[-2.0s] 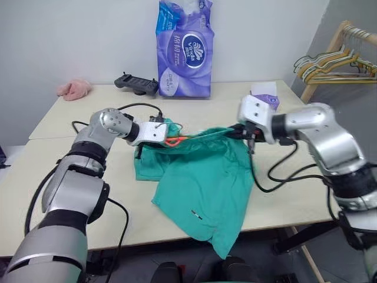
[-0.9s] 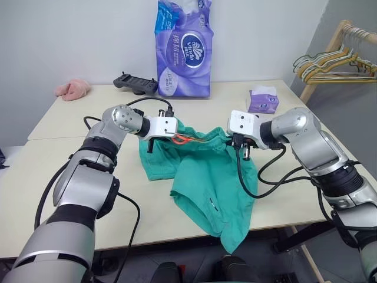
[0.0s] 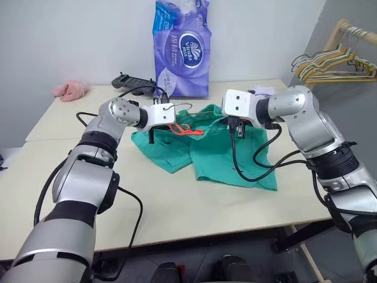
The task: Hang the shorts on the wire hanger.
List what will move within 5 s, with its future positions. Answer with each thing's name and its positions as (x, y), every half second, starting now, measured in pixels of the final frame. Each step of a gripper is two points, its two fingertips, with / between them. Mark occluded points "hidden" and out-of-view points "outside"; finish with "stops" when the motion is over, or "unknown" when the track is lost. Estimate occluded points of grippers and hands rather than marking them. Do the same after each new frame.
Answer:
teal shorts with orange drawstring: (210, 146) (207, 140) (207, 143) (207, 143) (207, 144) (207, 143) (206, 142) (203, 139) (232, 113) (314, 117) (369, 140)
wire hanger: (187, 118) (187, 117) (189, 120) (190, 121) (193, 124) (194, 124) (193, 124) (203, 116) (254, 80) hidden hidden
left gripper: (182, 122)/(183, 125) (181, 121)/(182, 124) (183, 124)/(184, 127) (184, 125)/(185, 128) (186, 127)/(186, 130) (186, 127)/(186, 131) (178, 119)/(175, 137) (168, 102)/(170, 125) (197, 101)/(211, 123) (232, 97)/(247, 121) (266, 97)/(280, 125)
right gripper: (217, 120)/(217, 123) (220, 97)/(215, 126) (222, 99)/(220, 126) (221, 113)/(220, 134) (219, 119)/(219, 133) (219, 124)/(219, 127) (220, 124)/(220, 127) (230, 126)/(229, 129) (260, 107)/(257, 110) (341, 111)/(339, 115) outside

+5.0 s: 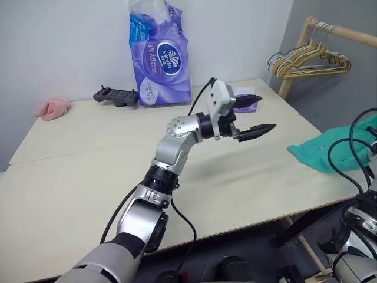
teal shorts with orange drawstring: (368, 139) (373, 159) (374, 166) (372, 170) (372, 168) (374, 169) (373, 173) (371, 177) stops
left gripper: (263, 98)/(277, 125) (308, 91)/(324, 125) (314, 92)/(330, 126) (320, 91)/(337, 127) (307, 89)/(327, 119) (304, 90)/(324, 118) (311, 90)/(330, 120) (320, 89)/(339, 122) (323, 87)/(343, 122) stops

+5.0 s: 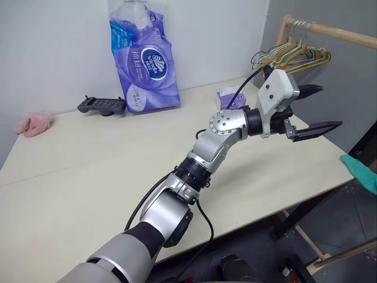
left gripper: (323, 88)/(343, 123) (323, 88)/(342, 123) (323, 88)/(342, 123) (323, 88)/(342, 123) (323, 89)/(342, 123) (324, 89)/(343, 124) (314, 93)/(333, 125) (256, 108)/(276, 128) (199, 123)/(220, 130) (181, 128)/(200, 132) (195, 120)/(211, 128)
right gripper: outside outside outside outside outside outside outside outside (214, 132)/(197, 141) (215, 128)/(198, 136) (220, 115)/(202, 123)

